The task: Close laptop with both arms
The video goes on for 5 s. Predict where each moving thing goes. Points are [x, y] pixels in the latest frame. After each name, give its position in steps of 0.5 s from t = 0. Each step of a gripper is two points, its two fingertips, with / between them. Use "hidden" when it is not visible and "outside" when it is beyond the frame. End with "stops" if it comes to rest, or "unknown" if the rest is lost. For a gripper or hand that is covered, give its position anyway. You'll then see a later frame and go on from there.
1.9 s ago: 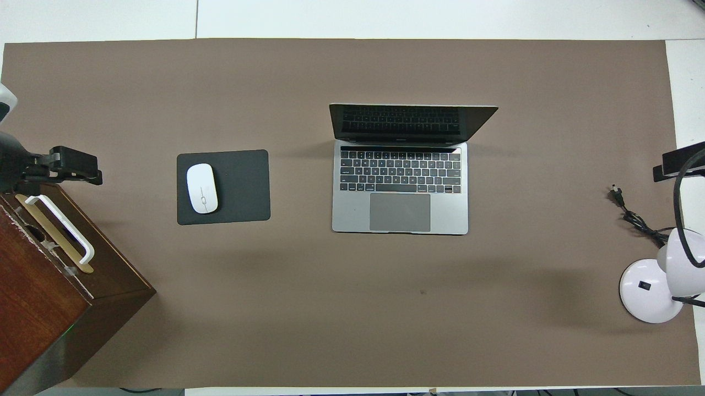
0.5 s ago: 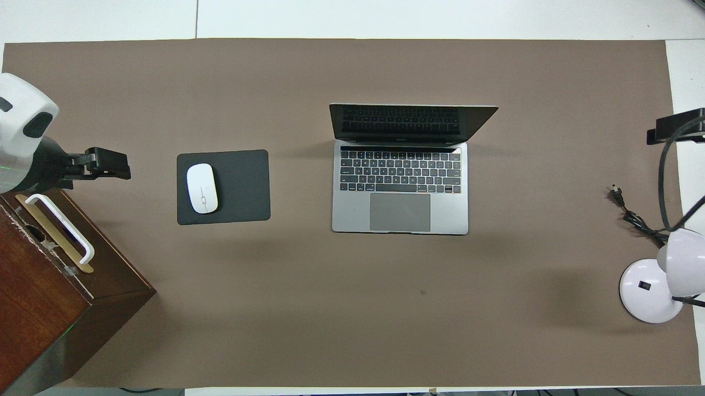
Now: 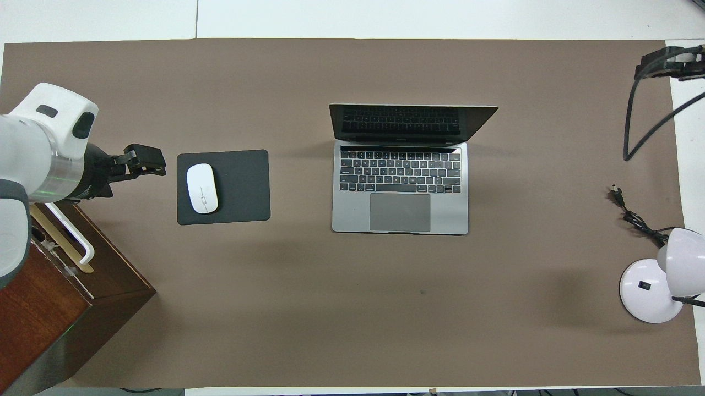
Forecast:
silver laptop: [407, 168] [407, 168] [407, 168] [407, 168] [407, 168] [407, 168] [407, 169] [405, 174] [403, 183] stops
robot's left gripper: [159, 168]/[110, 189] [178, 161]/[149, 206] [221, 166]/[214, 208] [243, 181]/[244, 181] [295, 186]/[295, 187] [316, 194]/[316, 194] [337, 199]/[338, 199] [346, 196]/[346, 197] stops
robot's right gripper: [685, 73]/[639, 72] [600, 23]/[599, 23] [506, 23]/[506, 23] [445, 43]/[444, 43] [426, 58]/[425, 58] [420, 73]/[419, 73] [415, 89]/[414, 89] [412, 110]/[412, 110] [410, 132]/[409, 132] [411, 147]/[410, 147] [411, 159]/[411, 159]

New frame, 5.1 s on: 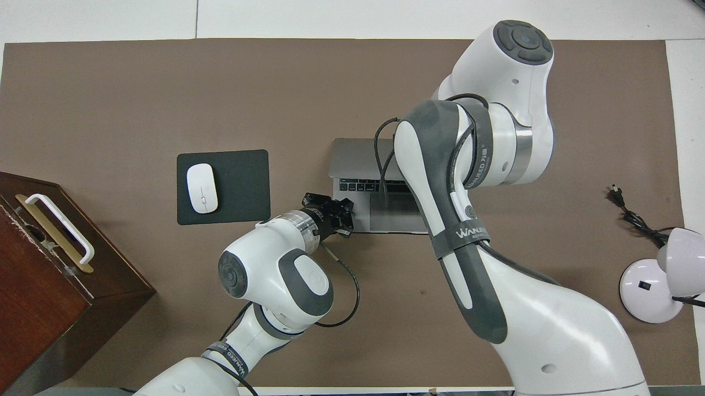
robot's left gripper: [347, 200]/[347, 200] [346, 201]/[346, 201] [341, 207]/[342, 207] [338, 210]/[339, 210] [337, 212]/[337, 213] stops
robot's right gripper: [412, 161]/[411, 161] [412, 170]/[412, 170] [410, 181]/[410, 181] [412, 189]/[411, 189] [413, 194]/[413, 194] stops

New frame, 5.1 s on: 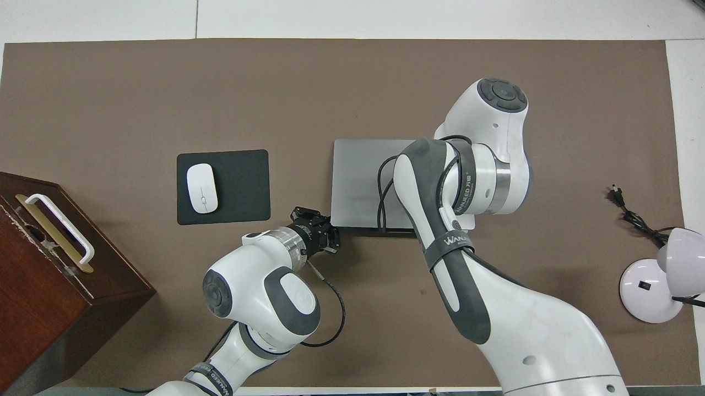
robot's left gripper: [335, 215]/[335, 215] [335, 215]/[335, 215] [324, 215]/[324, 215] [306, 189]/[306, 189] [259, 145]/[259, 145] [203, 112]/[203, 112] [137, 101]/[137, 102] [124, 119]/[124, 119] [94, 172]/[93, 173] [105, 175]/[78, 200] [97, 212]/[41, 230]
robot's right gripper: [413, 199]/[413, 199] [413, 200]/[412, 200] [438, 190]/[437, 190] [496, 171]/[496, 171] [559, 153]/[559, 153] [618, 141]/[605, 142] [694, 131]/[652, 138] outside/[694, 144] outside outside/[704, 173] outside/[699, 165]

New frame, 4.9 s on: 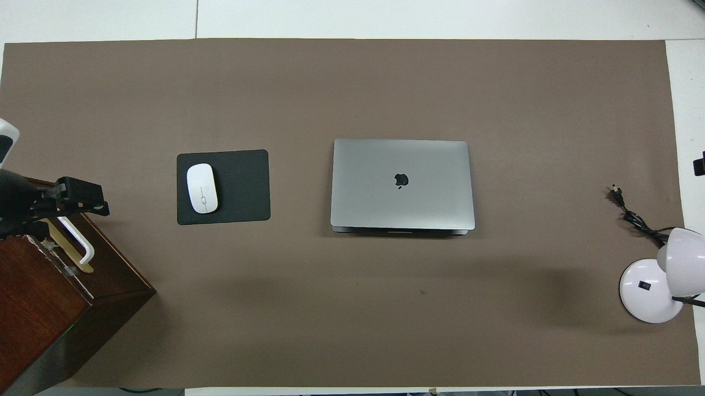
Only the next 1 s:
robot's left gripper: [102, 208]/[46, 228] [98, 215]/[41, 231] [102, 236]/[44, 252]
robot's right gripper: outside/[701, 167] outside/[682, 157] outside/[681, 157]

